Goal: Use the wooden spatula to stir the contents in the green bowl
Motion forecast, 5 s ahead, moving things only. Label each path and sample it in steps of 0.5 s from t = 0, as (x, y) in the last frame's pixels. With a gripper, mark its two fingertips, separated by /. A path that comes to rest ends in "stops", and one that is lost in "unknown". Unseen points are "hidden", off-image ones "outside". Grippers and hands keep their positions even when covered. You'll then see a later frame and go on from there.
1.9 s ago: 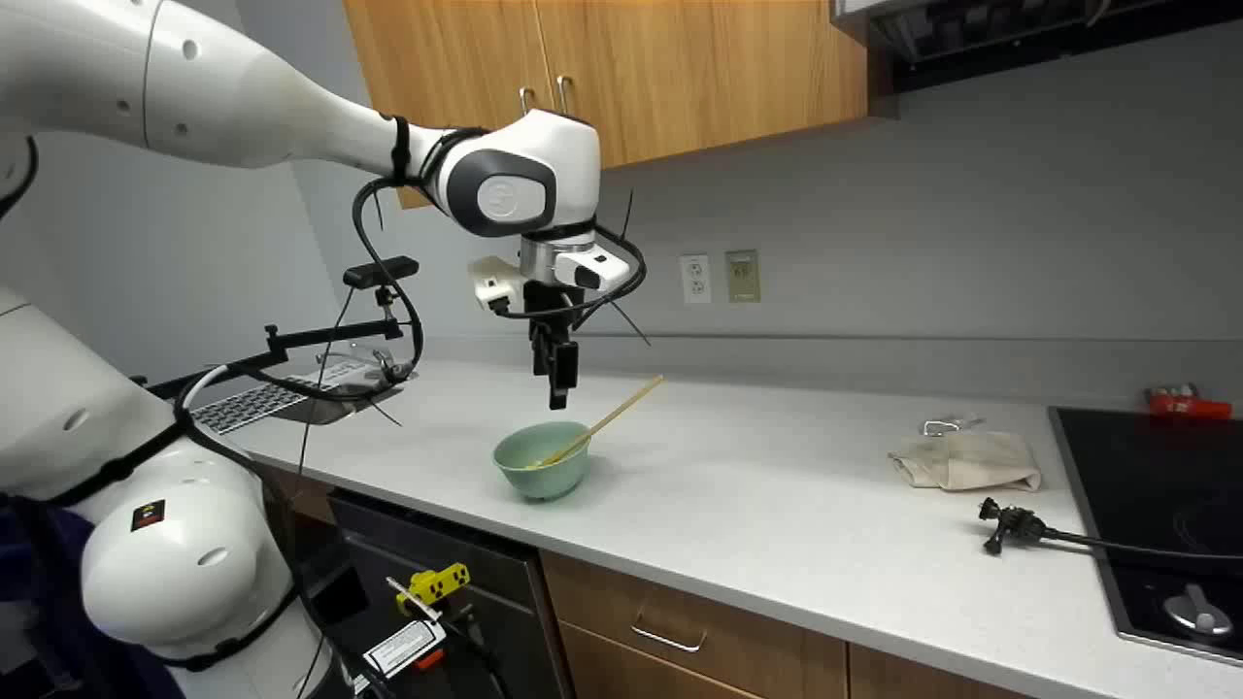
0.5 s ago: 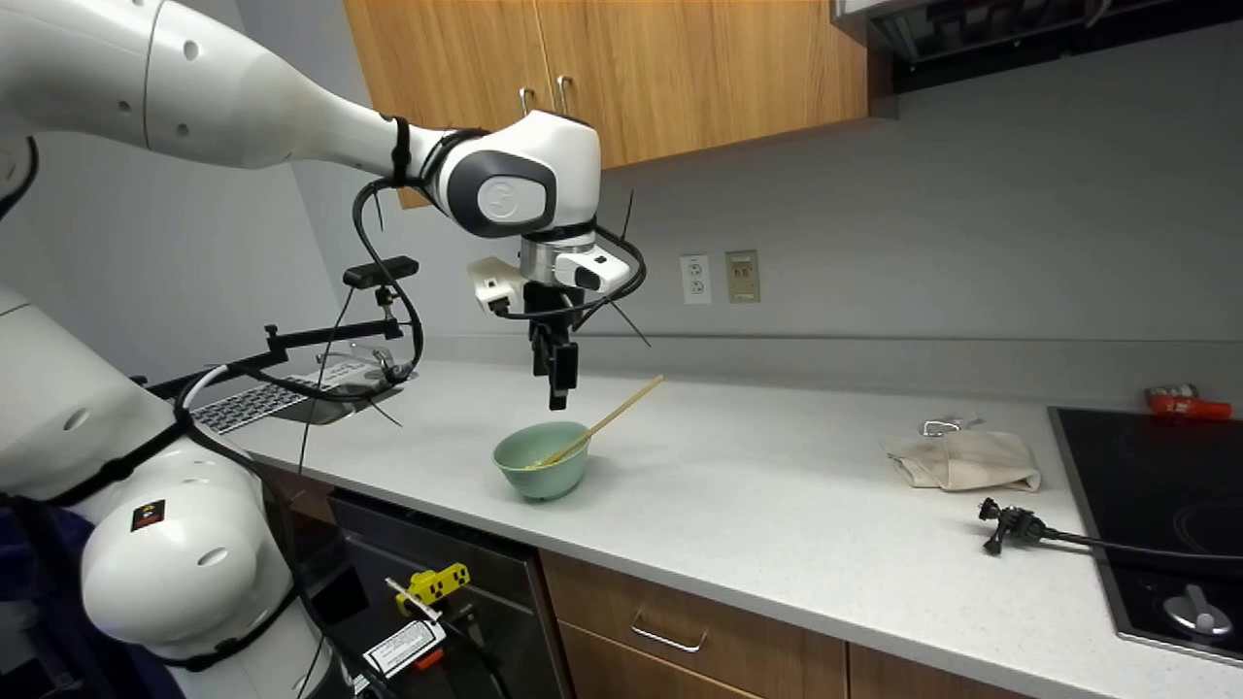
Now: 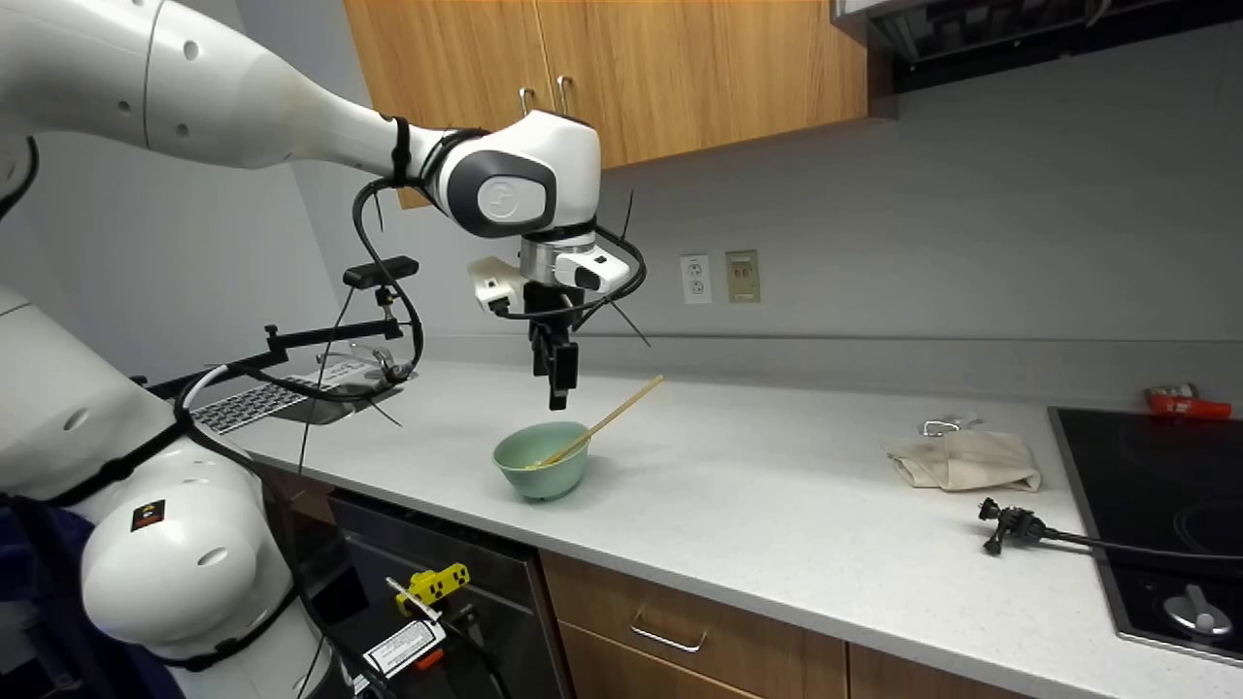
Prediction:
gripper: (558, 409)/(543, 378) (558, 409)/(543, 378) (558, 412)/(543, 381) (570, 411)/(553, 381) (578, 397)/(557, 371) (611, 377)/(595, 355) (615, 380)/(599, 358) (638, 392)/(626, 369) (642, 400)/(634, 377) (650, 405)/(645, 386) (651, 405)/(650, 400)

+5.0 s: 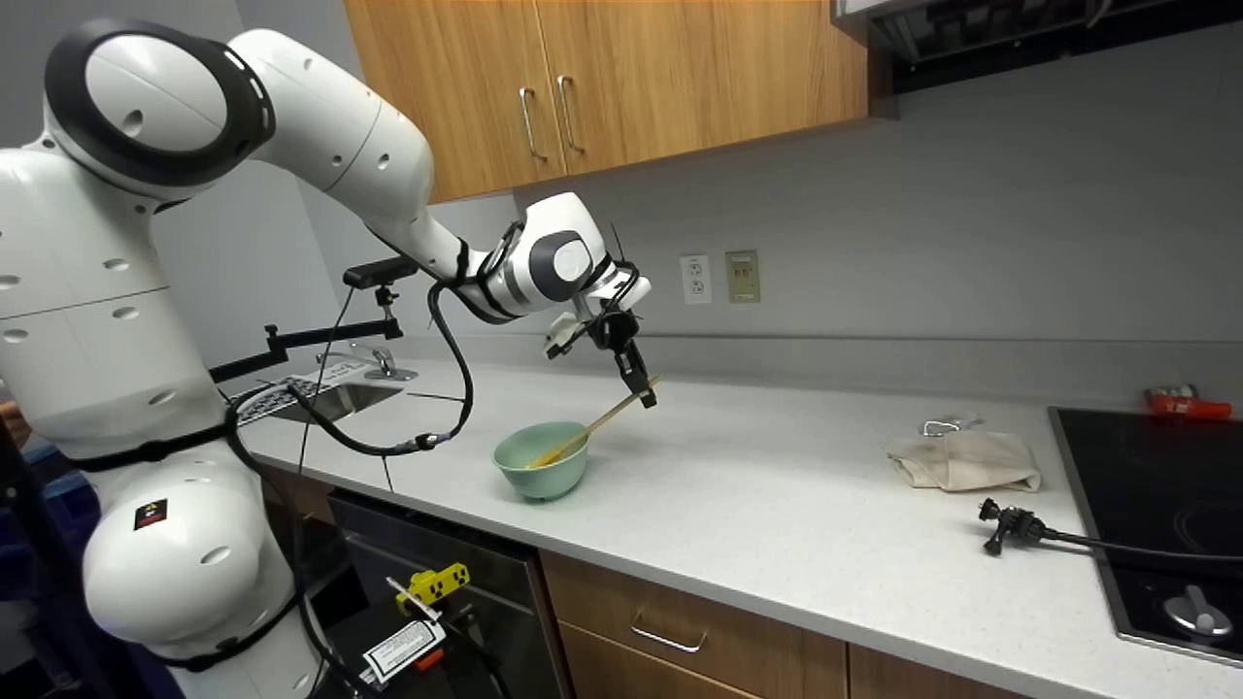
wooden spatula with yellow head: (587, 431) (587, 429) (591, 425) (596, 421) (600, 413) (595, 411) (579, 419) (592, 401) (586, 411) (580, 422) (567, 427)
gripper: (651, 405)/(650, 400) (651, 399)/(650, 397) (652, 388)/(651, 387) (654, 390)/(653, 388) (655, 367)/(653, 366) (644, 362)/(643, 360) (635, 369)/(633, 367) (637, 339)/(634, 338) (639, 331)/(637, 330) (632, 383)/(630, 381) (624, 384)/(622, 382)

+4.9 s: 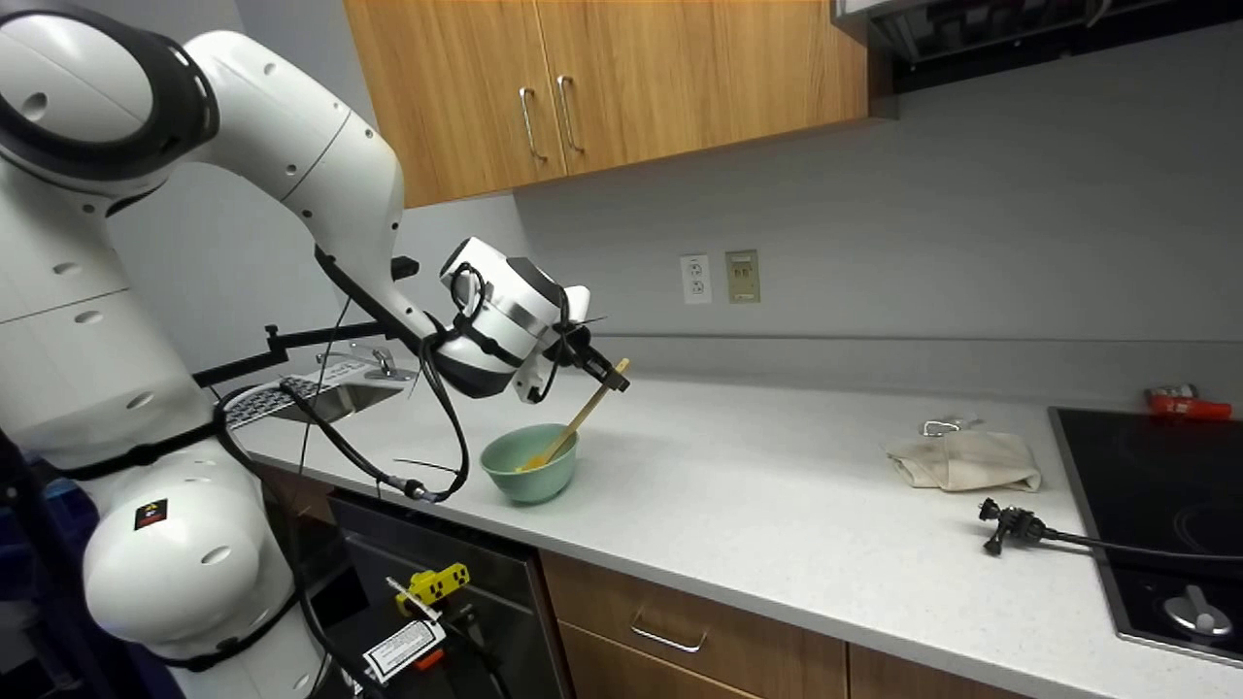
gripper: (624, 387)/(622, 385) (621, 354)/(618, 353) (615, 352)/(612, 351) (612, 357)/(609, 356) (610, 326)/(607, 324) (614, 328)/(611, 327) (609, 302)/(606, 301) (613, 367)/(611, 366) (600, 373)/(598, 371) (587, 358)/(585, 357) (584, 346)/(580, 341)

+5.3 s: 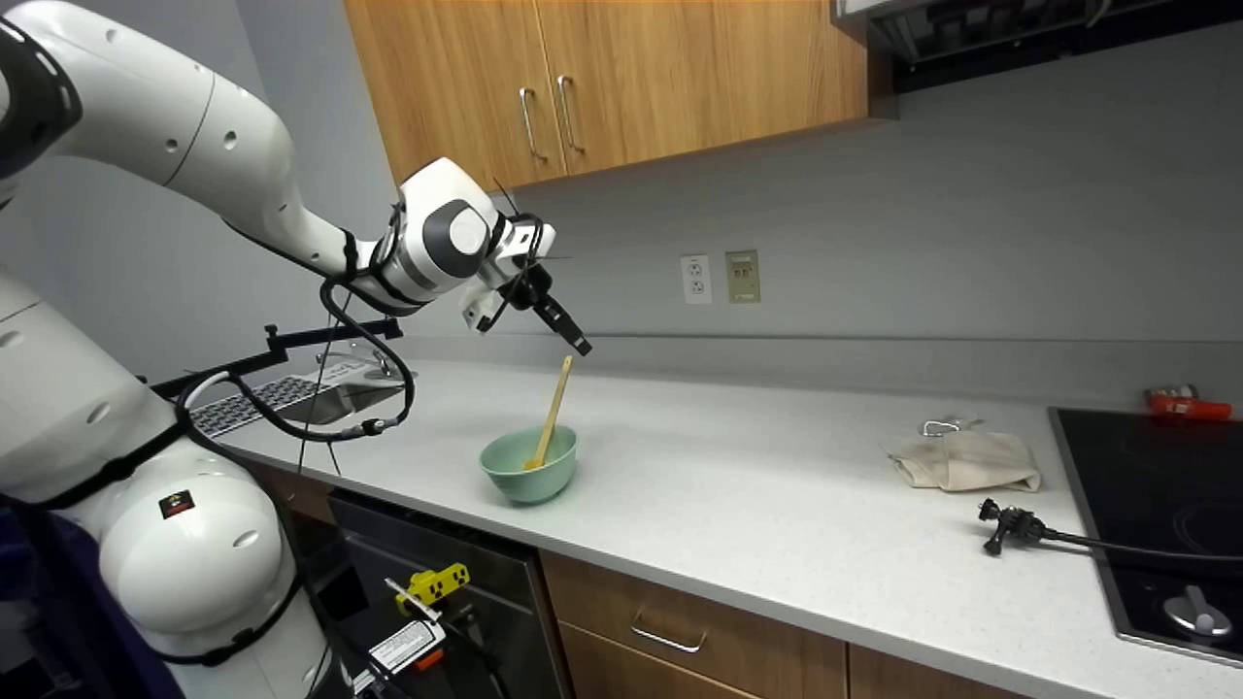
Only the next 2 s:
gripper: (587, 350)/(576, 340) (587, 350)/(575, 339) (594, 341)/(574, 325) (560, 333)/(538, 323) (559, 333)/(537, 324)

